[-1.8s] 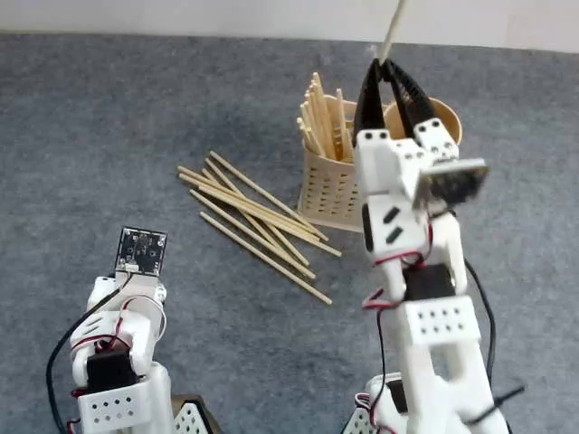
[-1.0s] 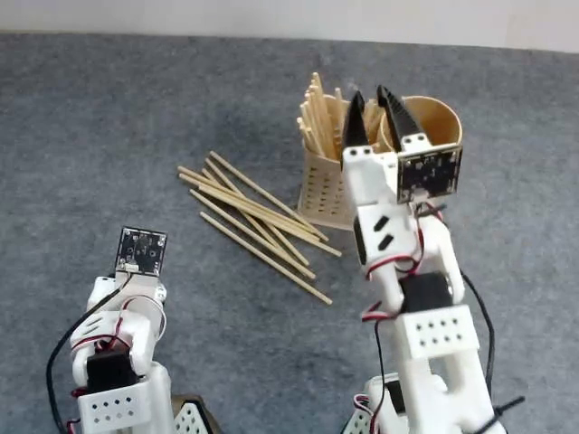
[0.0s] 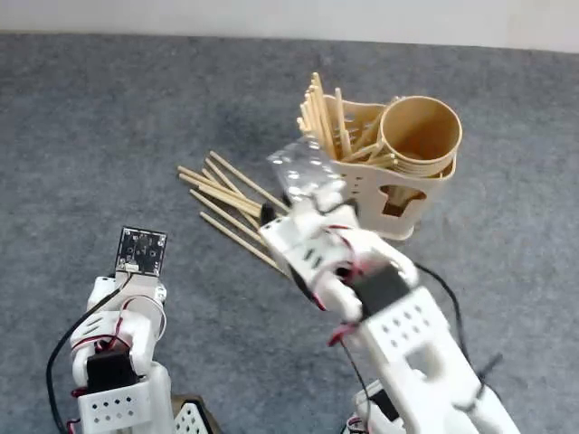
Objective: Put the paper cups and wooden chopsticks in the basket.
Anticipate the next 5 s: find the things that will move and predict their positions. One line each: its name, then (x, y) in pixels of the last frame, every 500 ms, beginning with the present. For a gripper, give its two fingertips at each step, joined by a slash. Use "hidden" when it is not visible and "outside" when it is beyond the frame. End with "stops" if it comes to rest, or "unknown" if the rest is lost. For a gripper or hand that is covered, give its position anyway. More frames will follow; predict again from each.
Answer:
wooden chopstick: (265, 258) (265, 258) (265, 258) (265, 258) (265, 258) (261, 253) (253, 245) (248, 235) (250, 214) (253, 194) (276, 168)
right gripper: (267, 205)/(287, 194) (254, 237)/(272, 225) (254, 257)/(271, 244) (257, 259)/(270, 247) (257, 258)/(266, 250) (255, 254)/(261, 248) (250, 249)/(256, 243) (246, 240)/(253, 234) (248, 218)/(256, 213) (250, 197)/(259, 192) (271, 171)/(281, 167)

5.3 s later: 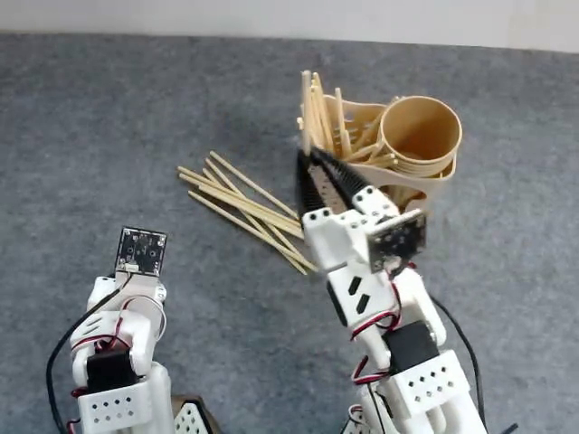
wooden chopstick: (307, 147) (364, 98) (372, 74) (360, 132) (356, 160) stops
left gripper: (132, 288)/(139, 288) (132, 288)/(139, 288) (132, 288)/(139, 288) (132, 288)/(139, 288) (132, 288)/(139, 288) (132, 288)/(139, 288) (131, 288)/(138, 288) (122, 285)/(132, 284) (114, 266)/(140, 262) (142, 231)/(169, 230) (171, 226)/(198, 223)
right gripper: (301, 151)/(312, 148) (356, 98)/(370, 98) (365, 71)/(376, 73) (366, 85)/(380, 82) (377, 130)/(383, 130) (377, 176)/(383, 176) (369, 221)/(376, 220) (348, 283)/(355, 280) stops

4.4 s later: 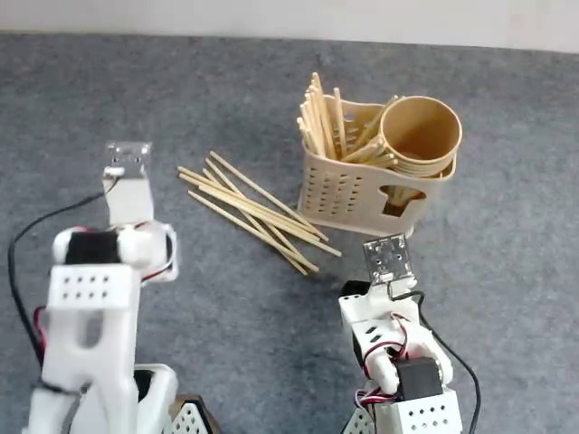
wooden chopstick: (253, 231) (253, 231) (253, 231) (249, 234) (247, 236) (245, 237) (241, 238) (235, 242) (221, 235) (214, 172) (241, 99)
wooden chopstick: (249, 208) (249, 208) (249, 208) (252, 204) (254, 200) (256, 198) (258, 196) stops
wooden chopstick: (244, 199) (244, 199) (244, 199) (248, 195) (251, 192) (253, 191) (256, 189) stops
left gripper: (136, 232)/(163, 231) (165, 227)/(192, 224) (195, 222)/(222, 217) (214, 213)/(238, 205) (214, 212)/(237, 203) (215, 214)/(236, 207) (221, 213)/(236, 209) (223, 215)/(234, 213) (210, 207)/(219, 205) (203, 155)/(213, 152) (220, 63)/(230, 60)

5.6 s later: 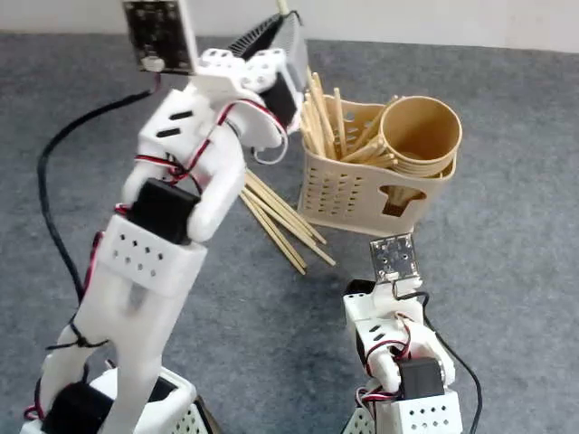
wooden chopstick: (300, 56) (339, 68) (329, 145) stops
wooden chopstick: (259, 217) (259, 217) (259, 217) (259, 217) (259, 217) (259, 217) (259, 217) (259, 217) (257, 219) (246, 227) (235, 227)
wooden chopstick: (259, 211) (259, 211) (259, 211) (259, 211) (259, 211) (259, 211) (259, 211) (259, 211) (257, 213) (246, 222) (236, 227)
wooden chopstick: (275, 213) (275, 213) (275, 213) (275, 213) (275, 213) (275, 213) (275, 213) (275, 213) (272, 216) (256, 232) (240, 237)
left gripper: (283, 14)/(295, 13) (333, 61)/(346, 60) (326, 96)/(354, 102) (282, 99)/(313, 108) (193, 155)/(223, 156) (201, 194)/(231, 194) (221, 210)/(252, 205) (228, 209)/(259, 198) (229, 208)/(256, 197) (227, 210)/(245, 204) (223, 208)/(234, 204)

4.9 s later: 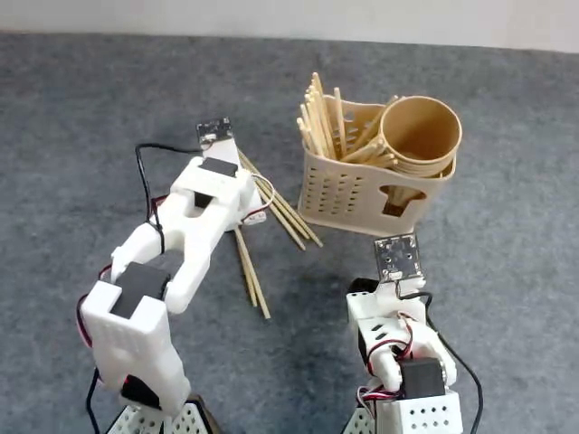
wooden chopstick: (237, 233) (227, 204) (218, 175) (208, 146) (195, 106) (200, 74) (281, 71) (349, 62) (375, 70) (367, 94) (359, 118)
wooden chopstick: (237, 230) (233, 216) (229, 203) (225, 190) (217, 194) (210, 199) (209, 206) stops
wooden chopstick: (242, 244) (231, 209) (220, 173) (208, 137) (194, 99) (200, 68) (281, 65) (350, 56) (375, 62) (363, 77) (350, 92)
left gripper: (224, 212)/(235, 209) (217, 190)/(229, 187) (211, 168)/(222, 164) (204, 146)/(215, 142) (190, 104)/(202, 100) (196, 71)/(209, 67) (274, 69)/(292, 67) (344, 56)/(358, 56) (364, 65)/(377, 67) (323, 85)/(338, 86) (282, 104)/(298, 105)
right gripper: (355, 282)/(362, 279) (355, 282)/(362, 279) (355, 282)/(362, 279) (355, 282)/(362, 279) (355, 282)/(362, 279) (355, 282)/(362, 279) (355, 282)/(362, 279) (358, 280)/(365, 277) (367, 271)/(375, 269) stops

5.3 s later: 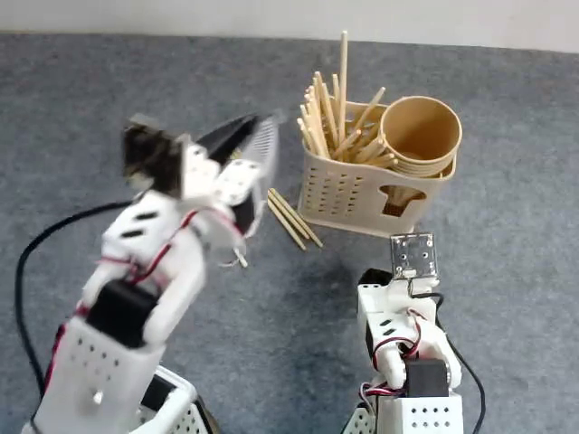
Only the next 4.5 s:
wooden chopstick: (209, 206) (209, 206) (209, 206) (209, 206) (209, 206) (208, 207) (203, 212) (198, 216) (202, 222) (200, 227)
left gripper: (257, 116)/(275, 117) (194, 150)/(209, 149) (184, 184)/(199, 184) (182, 202)/(202, 200) (179, 193)/(202, 187) (184, 191)/(206, 185) (185, 195)/(202, 190) (186, 198)/(198, 196) (194, 204)/(202, 203) (192, 206)/(200, 205)

